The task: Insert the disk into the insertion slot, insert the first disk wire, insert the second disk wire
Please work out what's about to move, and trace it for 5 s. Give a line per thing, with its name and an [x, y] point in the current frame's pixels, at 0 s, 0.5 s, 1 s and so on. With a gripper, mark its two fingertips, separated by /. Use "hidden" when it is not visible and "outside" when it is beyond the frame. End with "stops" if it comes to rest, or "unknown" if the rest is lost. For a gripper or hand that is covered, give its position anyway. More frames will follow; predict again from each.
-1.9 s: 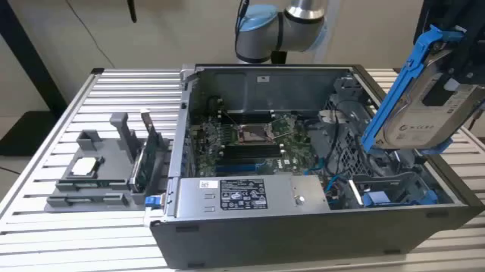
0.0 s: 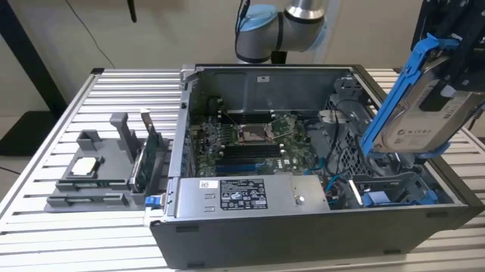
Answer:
hard disk in blue caddy: [424, 102] [422, 109] [421, 116] [421, 124] [420, 130] [418, 137] [415, 141] [413, 145] [412, 148] [410, 150] [407, 154]
gripper: [416, 97]/[427, 108] [413, 103]/[424, 115] [413, 110]/[424, 122] [413, 117]/[424, 129] [413, 123]/[423, 135] [410, 129]/[421, 141] [408, 134]/[418, 146] [405, 138]/[414, 150] [404, 140]/[413, 152] [403, 143]/[412, 155] [400, 146]/[409, 158]

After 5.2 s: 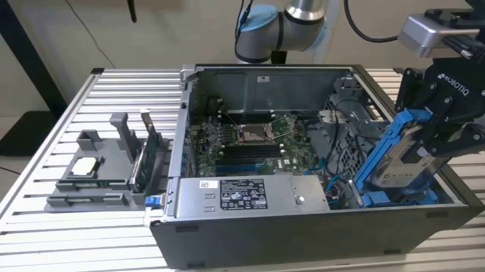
hard disk in blue caddy: [406, 155] [403, 159] [397, 169] [386, 187] [377, 202] stops
gripper: [399, 147]/[408, 160] [396, 152]/[405, 164] [395, 153]/[404, 165] [393, 147]/[407, 167] [394, 144]/[408, 164] [393, 139]/[406, 158] [391, 139]/[404, 158] [390, 140]/[403, 158] [389, 142]/[399, 156] [389, 144]/[397, 154] [391, 146]/[394, 151]

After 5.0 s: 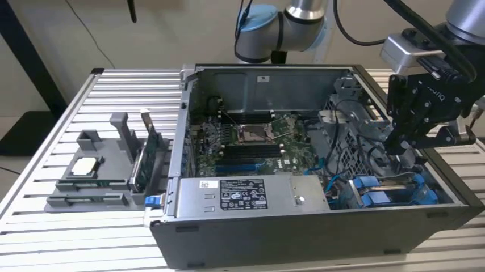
gripper: [391, 146]/[394, 151] [390, 148]/[394, 152] [390, 150]/[394, 154] [393, 153]/[396, 158] [394, 156]/[398, 160] [396, 157]/[399, 162] [400, 160]/[403, 164] [399, 162]/[403, 167] [398, 165]/[402, 169] [399, 167]/[402, 172] [398, 169]/[401, 174]

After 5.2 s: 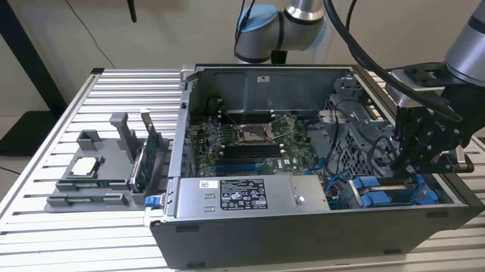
gripper: [398, 170]/[401, 175] [398, 171]/[401, 175] [399, 170]/[402, 175] [399, 170]/[402, 174] [400, 171]/[403, 176] [400, 172]/[403, 176] [399, 172]/[402, 177] [398, 174]/[401, 178] [398, 169]/[404, 178] [403, 162]/[408, 171] [405, 159]/[411, 168]

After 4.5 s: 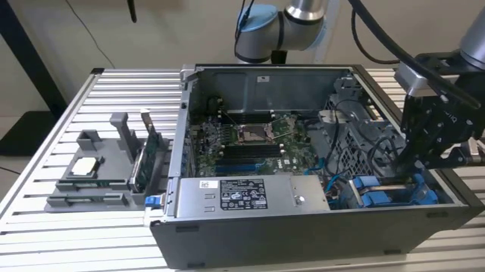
gripper: [403, 162]/[408, 171] [405, 159]/[411, 168] [407, 155]/[412, 164] [407, 154]/[413, 163] [413, 153]/[419, 161] [417, 153]/[423, 161] [418, 154]/[424, 162] stops

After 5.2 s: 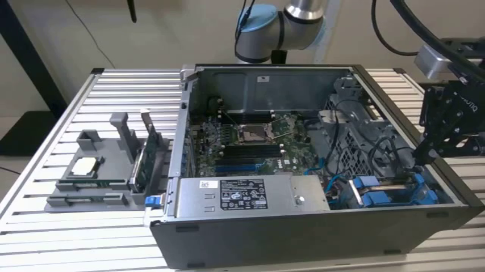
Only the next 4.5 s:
thin black disk wire: [382, 148] [381, 146] [379, 144] [374, 143] [368, 141] [366, 142] [366, 144] stops
gripper: [420, 157]/[422, 160] [420, 154]/[422, 157] [413, 148]/[415, 151] [403, 144]/[404, 147] [391, 144]/[392, 147] [383, 146]/[384, 149] [386, 154]/[388, 157] [388, 158]/[389, 162] stops

